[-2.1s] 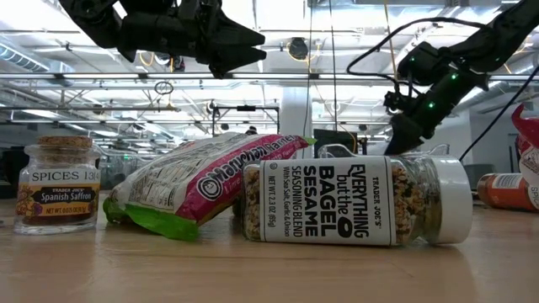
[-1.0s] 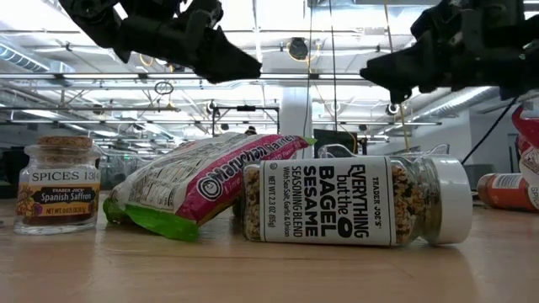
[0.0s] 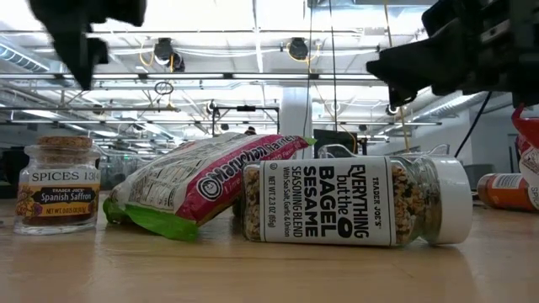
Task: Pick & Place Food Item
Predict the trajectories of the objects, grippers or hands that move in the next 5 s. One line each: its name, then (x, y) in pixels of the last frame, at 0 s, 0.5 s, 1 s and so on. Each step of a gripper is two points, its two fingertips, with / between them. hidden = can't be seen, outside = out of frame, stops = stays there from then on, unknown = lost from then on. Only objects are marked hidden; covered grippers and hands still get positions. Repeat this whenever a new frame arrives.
white and teal snack pouch: hidden hidden hidden hidden hidden hidden (93, 61) (174, 79) (235, 102) (239, 122) (242, 143)
robot's left gripper: (83, 92)/(72, 70) outside outside outside outside outside (68, 22)/(68, 21) (203, 53)/(203, 53) (247, 81)/(247, 81) (259, 107)/(259, 107) (258, 123)/(258, 123)
robot's right gripper: (378, 54)/(367, 64) (410, 33)/(394, 46) (424, 25)/(405, 42) (421, 34)/(403, 50) (416, 43)/(399, 57) (416, 43)/(399, 57) (408, 48)/(393, 60) (405, 51)/(392, 63) (403, 54)/(390, 66) (397, 71)/(387, 81) (396, 83)/(388, 93)

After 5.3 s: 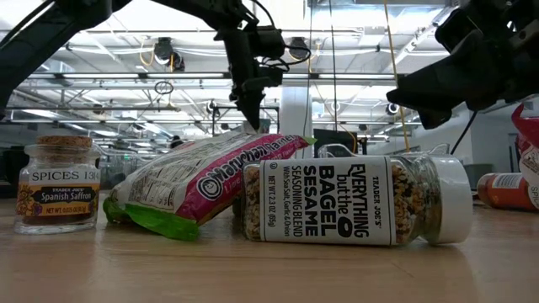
robot's left gripper: (257, 128)/(257, 128) (258, 138)/(258, 138) (258, 140)/(259, 140) (258, 140)/(260, 140) (265, 106)/(269, 106) (319, 9)/outside outside (298, 43)/(299, 33) (221, 52)/(222, 43) (188, 78)/(185, 68) (189, 73)/(186, 63)
robot's right gripper: (397, 84)/(388, 95) (398, 88)/(389, 99) (400, 99)/(391, 109) (400, 99)/(391, 109) (397, 100)/(389, 109) (391, 102)/(385, 111) (393, 123)/(389, 131) (389, 127)/(387, 133) (374, 111)/(374, 119) (359, 87)/(359, 96) (357, 85)/(356, 95)

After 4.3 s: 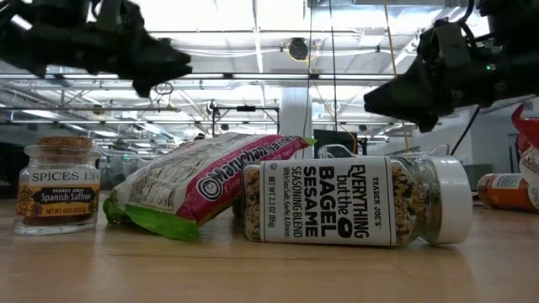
robot's left gripper: (193, 68)/(191, 57) (188, 76)/(186, 66) (190, 75)/(187, 65) (191, 80)/(185, 63) (191, 76)/(184, 58) (184, 63)/(176, 45) (184, 65)/(176, 47) (184, 63)/(173, 42) stops
robot's right gripper: (364, 98)/(365, 106) (356, 87)/(356, 96) (358, 80)/(356, 92) (310, 68)/(311, 79) (305, 64)/(303, 84) (367, 94)/(363, 102) (383, 106)/(381, 116) (319, 86)/(319, 109) (271, 116)/(274, 144) (262, 127)/(264, 152) (263, 144)/(263, 145)

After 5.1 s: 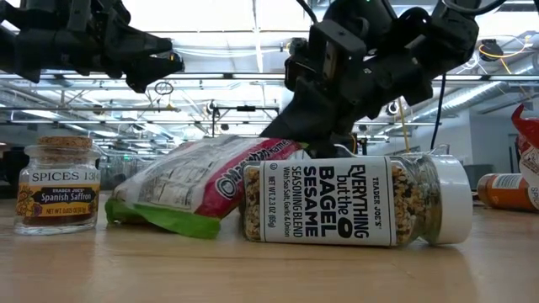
pink and green ramen packet: (202, 183) (211, 154) (210, 144) (223, 119) (237, 112) (235, 102) (236, 96) (245, 118) (253, 141) (250, 134) (246, 127)
robot's left gripper: (184, 64)/(172, 44) (194, 67)/(183, 49) (227, 73)/(210, 50) (230, 93)/(212, 71) (239, 79)/(231, 71) (237, 72)/(236, 72) (246, 49)/(246, 49) (253, 61)/(253, 61) (255, 117)/(255, 117) (248, 106)/(248, 105) (249, 100)/(249, 100)
robot's right gripper: (259, 140)/(259, 140) (233, 87)/(233, 88) (227, 85)/(227, 85) (241, 53)/(241, 53) (243, 52)/(243, 52) (244, 55)/(244, 58) (265, 38)/(269, 48) (305, 71)/(309, 80) (320, 88)/(323, 99) stops

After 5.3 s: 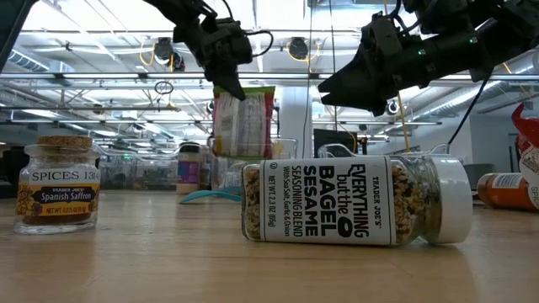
pink and green ramen packet: (243, 123) (245, 148) (247, 162) stops
robot's left gripper: (243, 100)/(243, 100) (246, 124)/(246, 124) (248, 141)/(248, 140) (249, 141)/(251, 134) (240, 91)/(241, 84) (226, 75)/(225, 64) stops
robot's right gripper: (320, 88)/(323, 99) (320, 88)/(323, 99) (320, 91)/(324, 101) (321, 93)/(324, 103) (323, 100)/(327, 109) (323, 98)/(325, 105) (298, 96)/(299, 104) (242, 156)/(241, 159) (231, 188)/(234, 188) (240, 197)/(243, 196) (244, 198)/(244, 198)

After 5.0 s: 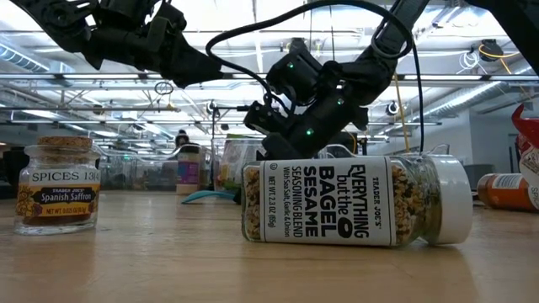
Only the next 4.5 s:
teal plastic utensil: (235, 197) (263, 129) (317, 88) (363, 109) (373, 143) hidden hidden hidden hidden hidden
robot's left gripper: (224, 75)/(222, 66) (224, 74)/(222, 66) (223, 81)/(220, 73) (222, 83)/(219, 73) (222, 81)/(218, 71) (223, 79)/(218, 69) (222, 80)/(217, 70) (222, 82)/(217, 72) (222, 82)/(217, 72) (221, 44)/(214, 30)
robot's right gripper: (244, 198)/(244, 198) (253, 114)/(253, 114) (320, 81)/(320, 81) (367, 105)/(367, 105) (373, 142)/(373, 142) (365, 160)/(365, 160) (364, 177)/(365, 177) (363, 177)/(366, 176) (353, 138)/(358, 138) (342, 89)/(344, 97)

